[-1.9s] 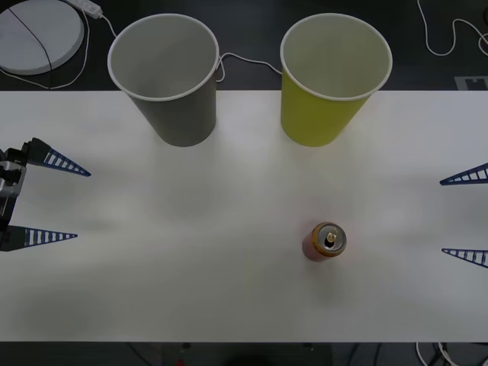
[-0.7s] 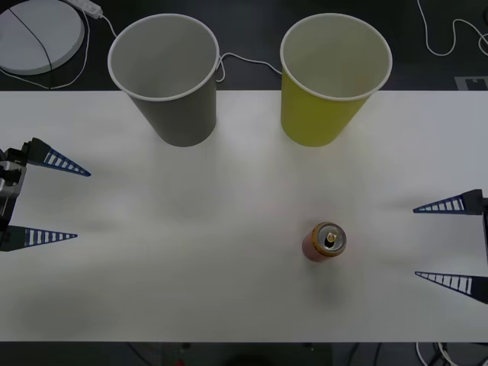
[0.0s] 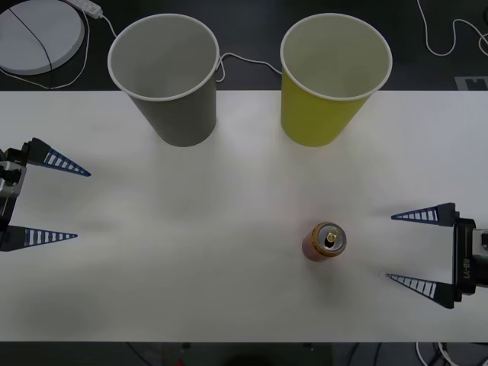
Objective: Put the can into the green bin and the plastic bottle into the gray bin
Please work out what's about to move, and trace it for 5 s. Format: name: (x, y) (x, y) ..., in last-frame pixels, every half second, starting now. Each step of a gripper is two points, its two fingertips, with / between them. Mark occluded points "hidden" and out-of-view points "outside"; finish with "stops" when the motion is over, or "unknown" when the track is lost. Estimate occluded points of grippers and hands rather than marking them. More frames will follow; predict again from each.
orange and red soda can: (324, 242) (324, 242) (324, 242) (324, 242) (324, 241) (324, 240) (325, 238) (348, 230) (378, 222) (416, 201) (437, 158)
robot's right gripper: (389, 275)/(393, 221) (368, 276)/(375, 225) (342, 276)/(351, 227) (312, 273)/(324, 225) (300, 270)/(312, 223) (299, 252)/(303, 238) (304, 247)/(307, 235) (332, 243)/(334, 230) (358, 235)/(361, 222) (393, 215)/(397, 203) (439, 176)/(446, 166)

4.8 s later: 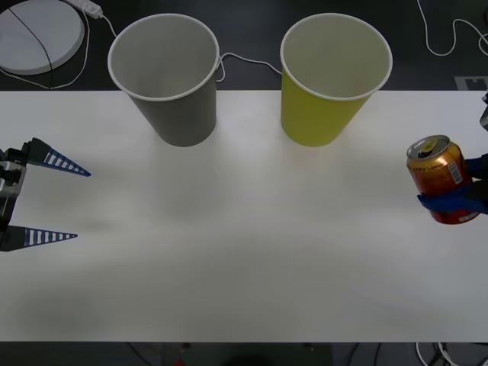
orange and red soda can: (444, 180) (427, 126) (410, 72) (375, 33) (350, 24) (341, 31) (316, 100) stops
robot's right gripper: (421, 192)/(427, 182) (444, 148)/(451, 138) (405, 89)/(412, 81) (358, 52)/(365, 44) (333, 41)/(341, 34) (329, 41)/(344, 26) (341, 43)/(370, 9) (390, 81)/(404, 40) (428, 130)/(432, 78) (443, 184)/(436, 125) (439, 216)/(430, 156)

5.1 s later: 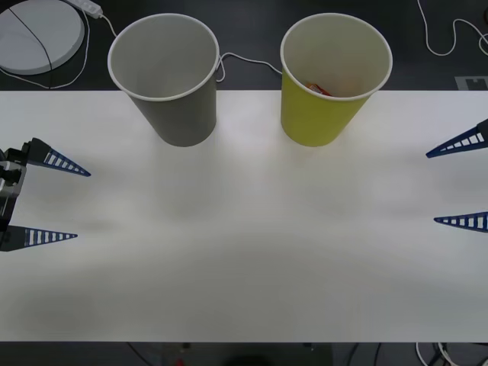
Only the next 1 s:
robot's right gripper: (437, 219)/(429, 159) (427, 240)/(421, 180) (425, 245)/(419, 185)

